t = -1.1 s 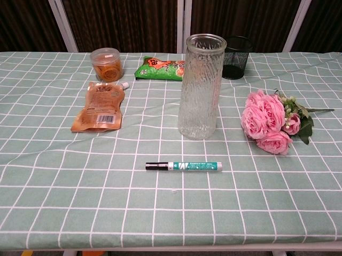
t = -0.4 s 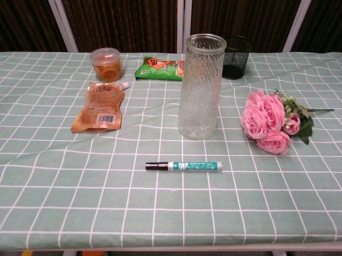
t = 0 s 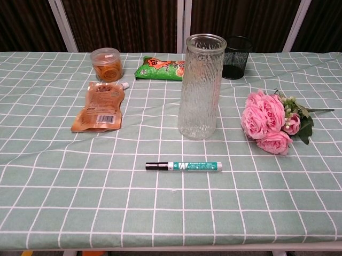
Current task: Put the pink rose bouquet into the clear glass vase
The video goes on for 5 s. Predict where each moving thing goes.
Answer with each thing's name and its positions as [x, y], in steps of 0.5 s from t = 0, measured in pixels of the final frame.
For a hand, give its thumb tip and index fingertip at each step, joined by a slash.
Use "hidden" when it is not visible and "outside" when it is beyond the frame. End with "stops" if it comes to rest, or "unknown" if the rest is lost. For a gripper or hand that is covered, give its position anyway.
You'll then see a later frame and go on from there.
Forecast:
pink rose bouquet: [276, 121] [276, 121] [276, 121] [274, 118] [296, 94] [308, 20] [270, 4] [220, 6] [213, 9] [214, 11] [214, 14]
five-fingered robot hand: outside [321, 130]/[289, 83] [290, 137]/[254, 93] [283, 126]/[255, 94] [307, 100]/[283, 69] outside outside outside outside outside outside

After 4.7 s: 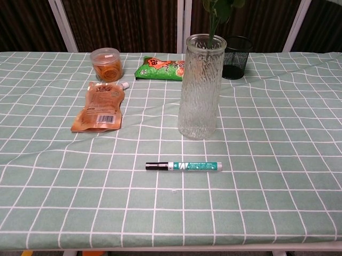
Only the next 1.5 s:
pink rose bouquet: [219, 9] [211, 17] [210, 22] [211, 22]
five-fingered robot hand: outside [192, 5]/[202, 0] [240, 29]/[239, 5] outside

